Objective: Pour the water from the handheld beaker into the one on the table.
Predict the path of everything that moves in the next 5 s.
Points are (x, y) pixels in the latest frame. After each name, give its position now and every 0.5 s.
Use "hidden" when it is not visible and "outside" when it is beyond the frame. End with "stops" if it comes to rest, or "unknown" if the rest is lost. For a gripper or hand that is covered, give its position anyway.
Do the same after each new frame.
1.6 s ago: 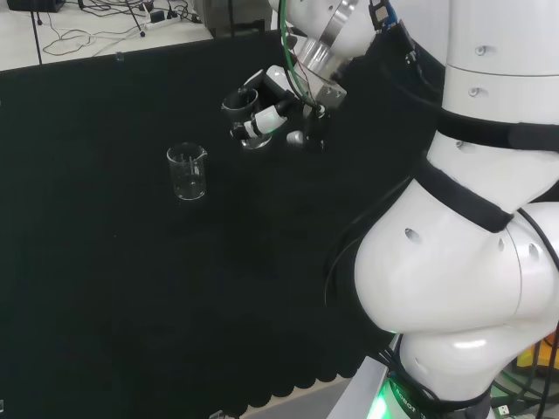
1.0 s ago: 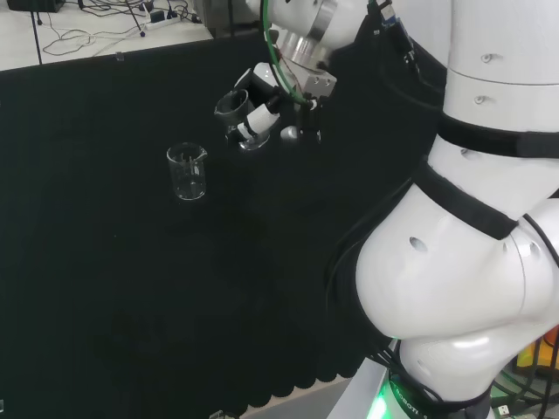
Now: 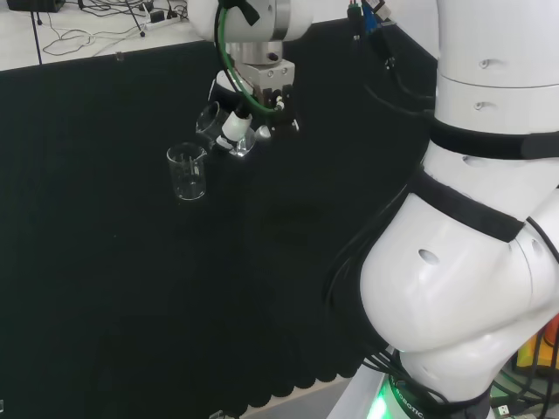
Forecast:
clear glass beaker: (225, 129) (222, 129) (219, 129) (218, 129) (216, 129) stops

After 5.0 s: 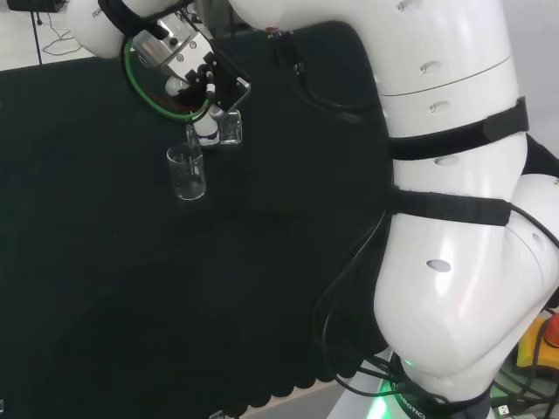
clear glass beaker: (213, 128) (211, 129) (209, 129) (207, 129) (204, 129) stops
robot's hand: (214, 134) (213, 134) (210, 135) (207, 135) (206, 133) stops

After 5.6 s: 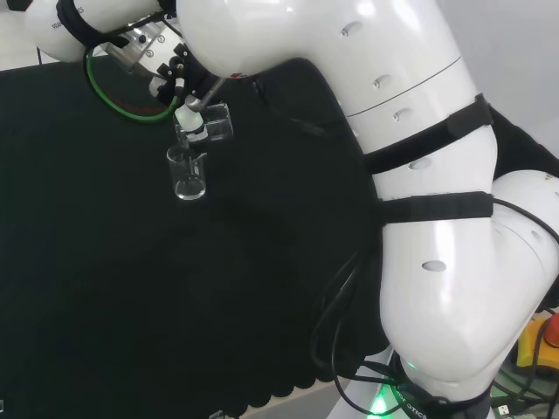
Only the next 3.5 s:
clear glass beaker: (204, 125) (205, 125) (206, 124) (207, 125) (208, 126) (208, 125) (211, 121) (218, 117)

